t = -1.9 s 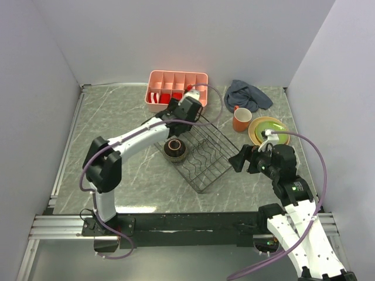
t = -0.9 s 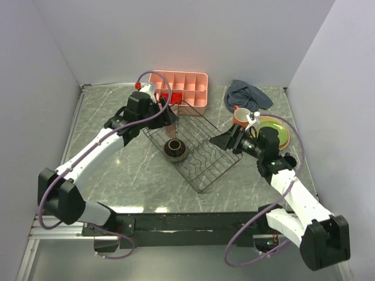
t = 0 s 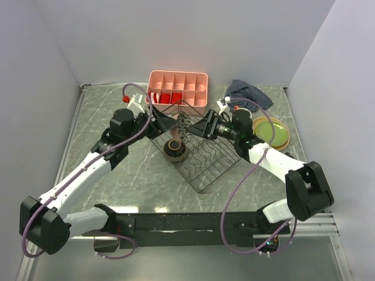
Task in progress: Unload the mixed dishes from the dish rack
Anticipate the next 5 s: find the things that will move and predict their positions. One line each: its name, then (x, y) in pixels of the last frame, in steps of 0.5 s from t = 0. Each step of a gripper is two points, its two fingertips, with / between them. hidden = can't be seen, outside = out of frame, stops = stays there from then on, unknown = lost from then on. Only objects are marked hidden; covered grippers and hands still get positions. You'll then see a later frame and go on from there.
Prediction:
floral patterned bowl: (181, 127) (181, 127) (182, 133) (210, 131) (240, 133) (254, 145) (257, 154) stops
robot's left gripper: (170, 127)/(178, 122) (169, 127)/(177, 122) (160, 128)/(173, 123) (141, 128)/(159, 124) (120, 136)/(141, 132) (120, 134)/(141, 130) (119, 132)/(140, 129) (119, 132)/(141, 129) (122, 133)/(143, 131) (138, 129)/(159, 130) (163, 138)/(183, 141)
robot's right gripper: (186, 129)/(193, 132) (187, 130)/(187, 130) (191, 134)/(191, 134) (208, 135)/(208, 135) (255, 138)/(255, 138) (265, 156)/(265, 156) (266, 165)/(266, 165) (265, 163)/(269, 168) (263, 152)/(274, 166) (259, 141)/(274, 153) (252, 143)/(270, 151)

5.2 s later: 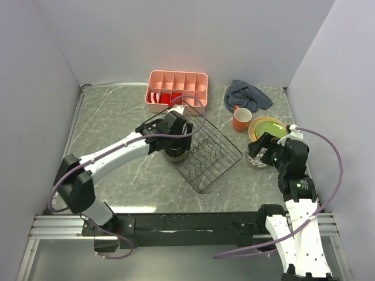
dark bowl with tan interior: (175, 150) (172, 146) (168, 141) hidden hidden hidden (163, 134) (162, 134) (162, 134) (164, 134) (166, 133)
robot's left gripper: (168, 141)/(188, 144) (172, 143)/(192, 147) (166, 134)/(185, 137) (160, 126)/(179, 130) (163, 128)/(179, 139) (162, 130)/(175, 143) (161, 130)/(172, 143) (160, 131)/(170, 143) (162, 132)/(171, 143) (164, 129)/(174, 138) (167, 128)/(177, 135)

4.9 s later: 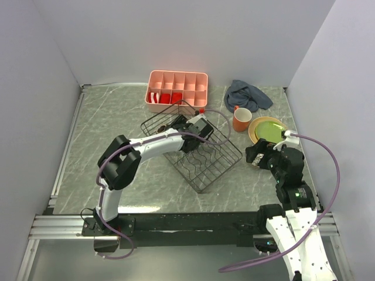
dark bowl with tan interior: (166, 133) hidden (162, 135) (162, 135) (162, 135) (166, 135) hidden (196, 159) (201, 161) (203, 162) (211, 157)
robot's left gripper: (166, 128)/(176, 137) (164, 121)/(171, 123) (158, 117)/(169, 119) (167, 129)/(179, 130) (172, 138)/(177, 139) (180, 140)/(180, 140) (180, 148)/(181, 149) (191, 175)/(191, 176) (197, 178)/(196, 179) (198, 180)/(197, 181) (201, 160)/(200, 185)
robot's right gripper: (247, 148)/(266, 153) (243, 149)/(261, 153) (236, 149)/(253, 152) (235, 150)/(252, 152) (234, 150)/(251, 153) (233, 151)/(250, 153) (233, 143)/(250, 146) (221, 137)/(238, 136) (203, 157)/(217, 150) (207, 157)/(208, 157) (217, 153)/(217, 153)

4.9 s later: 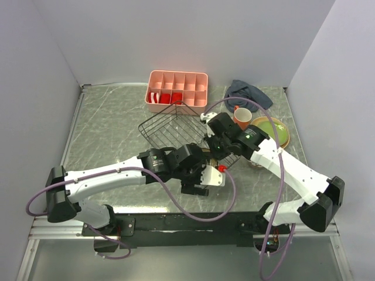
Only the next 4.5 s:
dark bowl with tan interior: (205, 160) (235, 145) (258, 149) (258, 151) (258, 154) stops
robot's left gripper: (202, 164)/(199, 187) (179, 132)/(191, 153) (133, 126)/(154, 129) (120, 130)/(141, 129) (119, 131)/(141, 129) (120, 131)/(141, 129) (109, 125)/(132, 121) (86, 142)/(105, 131) (92, 152)/(109, 141) (97, 150)/(114, 141)
robot's right gripper: (213, 155)/(213, 155) (249, 144)/(249, 144) (271, 155)/(271, 155) (270, 156)/(270, 156) (267, 156)/(271, 161) (270, 147)/(278, 156) (269, 128)/(289, 138) (281, 146)/(303, 153) (273, 153)/(295, 160) (273, 154)/(294, 162)

